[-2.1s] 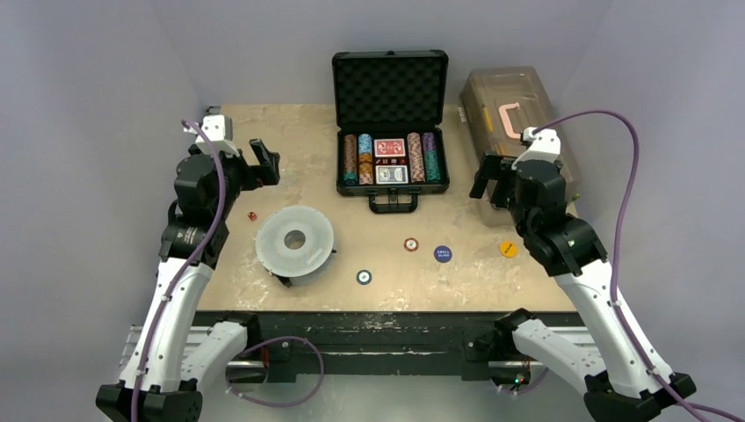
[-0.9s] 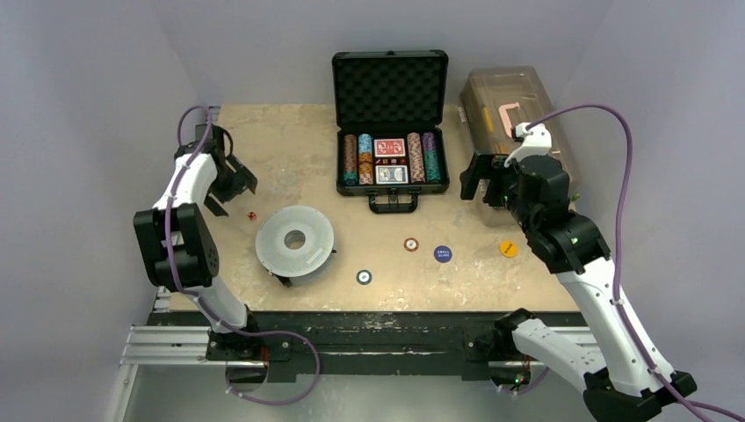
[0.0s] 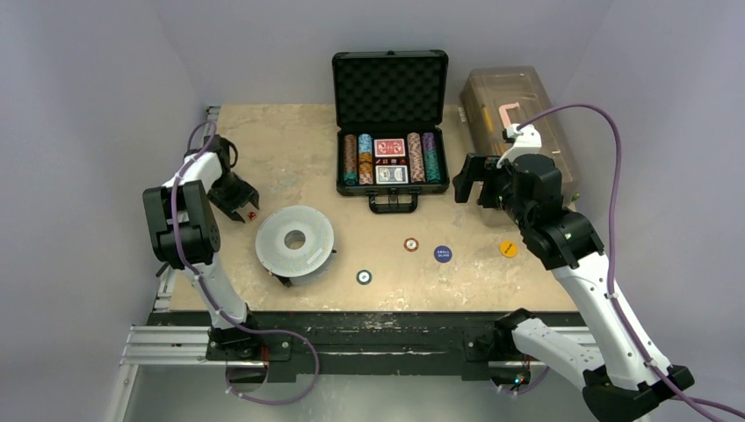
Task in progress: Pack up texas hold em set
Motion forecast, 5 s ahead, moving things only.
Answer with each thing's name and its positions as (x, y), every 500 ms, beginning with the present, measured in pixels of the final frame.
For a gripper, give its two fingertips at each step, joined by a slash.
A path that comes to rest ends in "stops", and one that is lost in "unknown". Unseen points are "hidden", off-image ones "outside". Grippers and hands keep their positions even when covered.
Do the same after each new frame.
red die: (253, 216) (253, 216) (254, 212) (251, 203) hidden hidden hidden (373, 191) (376, 198) (377, 198) hidden
robot's left gripper: (247, 221)/(257, 210) (254, 218)/(261, 209) (258, 217)/(261, 213) (262, 200)/(265, 196) (332, 157)/(334, 156) (373, 177)/(373, 176) (369, 183)/(370, 186) (374, 190)/(375, 195) (381, 200)/(381, 204) (378, 191)/(382, 214) (289, 156)/(323, 163)
robot's right gripper: (457, 180)/(494, 180) (456, 180)/(493, 179) (458, 180)/(495, 179) (446, 179)/(482, 180) (407, 190)/(436, 189) (381, 188)/(394, 183) (389, 176)/(396, 187) (375, 192)/(377, 201) (376, 199)/(377, 201) (379, 198)/(379, 199) (395, 153)/(396, 153)

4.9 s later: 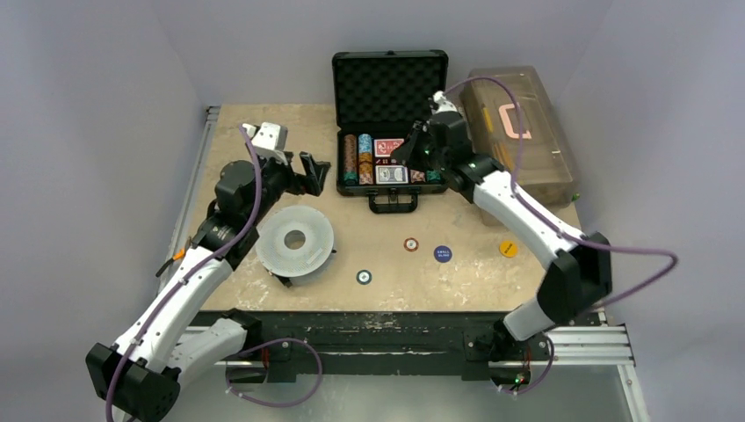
robot's left gripper: (295, 154)/(329, 163) (283, 162)/(318, 168) (289, 165)/(322, 172) (290, 166)/(323, 172) (291, 167)/(324, 173) (293, 168)/(325, 174) stops

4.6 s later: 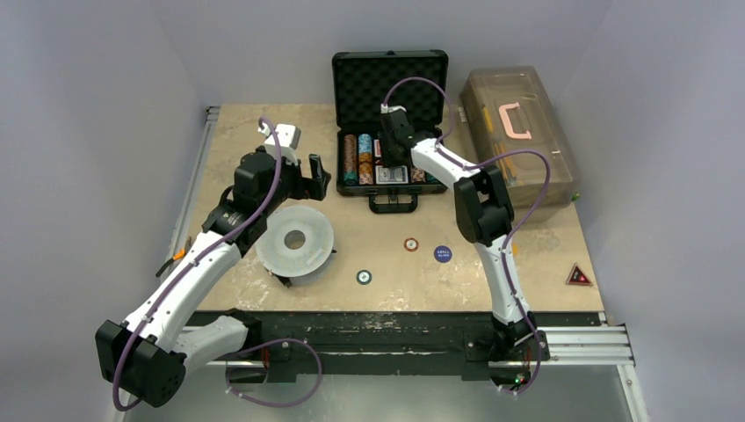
robot's left gripper: (297, 169)/(329, 175) (299, 170)/(331, 176) (299, 170)/(331, 176) (300, 170)/(332, 176) (301, 170)/(332, 177) (301, 171)/(332, 177) (302, 170)/(335, 175) (306, 172)/(337, 175) (319, 176)/(348, 182) (324, 179)/(351, 185) (326, 181)/(352, 187)
robot's right gripper: (388, 161)/(398, 159) (393, 160)/(398, 159) (395, 155)/(398, 154) (394, 157)/(400, 156) (395, 157)/(400, 156) (397, 157)/(397, 157) (401, 169)/(420, 166) (410, 232)/(439, 227) (420, 247)/(448, 249) (429, 251)/(449, 254) (432, 253)/(451, 255)

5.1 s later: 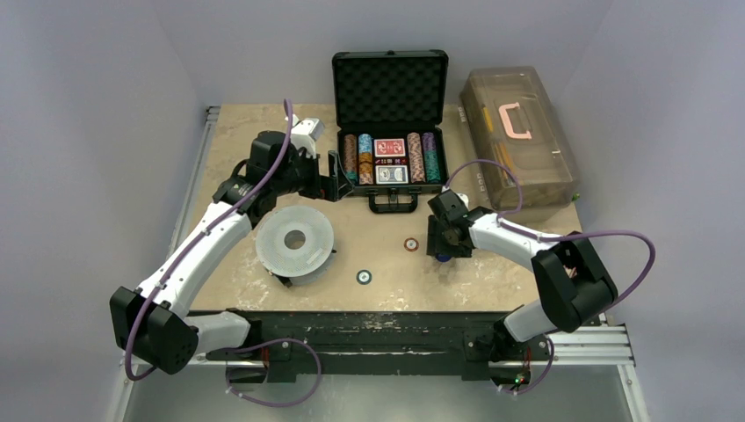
blue small blind button: (442, 253) (442, 253) (441, 253) hidden hidden hidden hidden (349, 230) (341, 231) stops
robot's left gripper: (326, 181)/(353, 187) (326, 181)/(353, 187) (330, 182)/(356, 187) (347, 198)/(369, 198) (361, 209)/(377, 204) (364, 202)/(377, 194) (369, 206)/(380, 197) (379, 211)/(384, 207) (382, 208)/(382, 208) (335, 187)/(349, 183) (312, 172)/(328, 169)
robot's right gripper: (432, 253)/(451, 255) (432, 251)/(447, 252) (432, 250)/(444, 250) (425, 239)/(437, 238) (412, 236)/(423, 235) (392, 229)/(402, 226) (373, 215)/(384, 211) (371, 211)/(381, 207) (367, 220)/(393, 211) (366, 232)/(389, 226) (339, 220)/(344, 219)

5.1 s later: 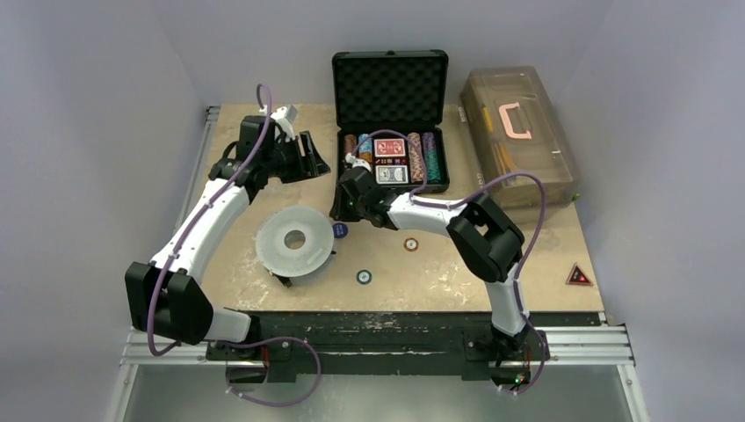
blue small blind button: (340, 231) (341, 233) (370, 254) (382, 263) hidden hidden hidden hidden hidden hidden hidden
robot's left gripper: (312, 172)/(328, 169) (313, 173)/(330, 169) (306, 174)/(325, 171) (299, 182)/(318, 179) (306, 178)/(326, 176) (326, 184)/(344, 184) (328, 185)/(346, 184) (330, 186)/(348, 186) (345, 197)/(360, 195) (364, 209)/(375, 204) (373, 219)/(383, 213)
robot's right gripper: (330, 214)/(334, 214) (325, 223)/(328, 223) (367, 249)/(371, 249) (376, 250)/(401, 240) (364, 266)/(386, 256) (370, 265)/(384, 260) (371, 265)/(384, 260) (372, 265)/(386, 260) (375, 263)/(387, 258) (384, 245)/(395, 240) (382, 232)/(393, 228)

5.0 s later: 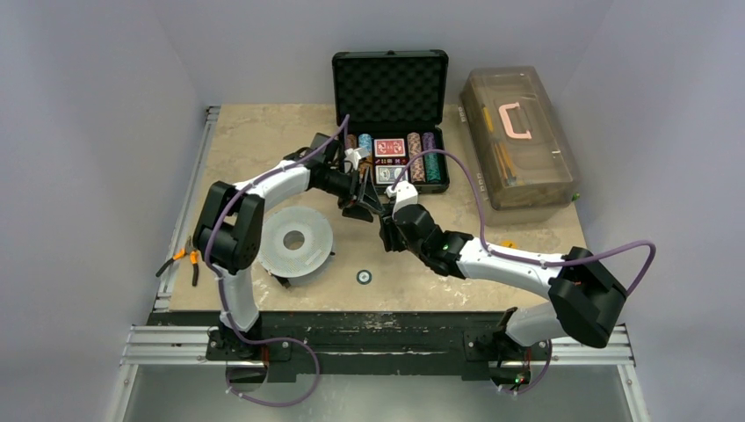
blue small blind button: hidden hidden hidden hidden (390, 209) (389, 210) (414, 175) (390, 146) (382, 145) stops
robot's left gripper: (375, 219)/(385, 213) (383, 226)/(391, 221) (387, 228)/(392, 224) (390, 225)/(390, 225) (392, 211)/(392, 211) (391, 212)/(391, 212) (331, 175)/(355, 179) (311, 176)/(339, 179) (313, 176)/(340, 180) (314, 178)/(342, 182) (302, 175)/(331, 178)
robot's right gripper: (382, 232)/(393, 228) (382, 230)/(393, 226) (382, 225)/(393, 221) (376, 224)/(400, 215) (396, 211)/(407, 211) (392, 212)/(392, 212) (415, 178)/(415, 178) (389, 144)/(389, 144) (376, 146)/(376, 146) (374, 142)/(384, 145) (395, 153)/(419, 154)

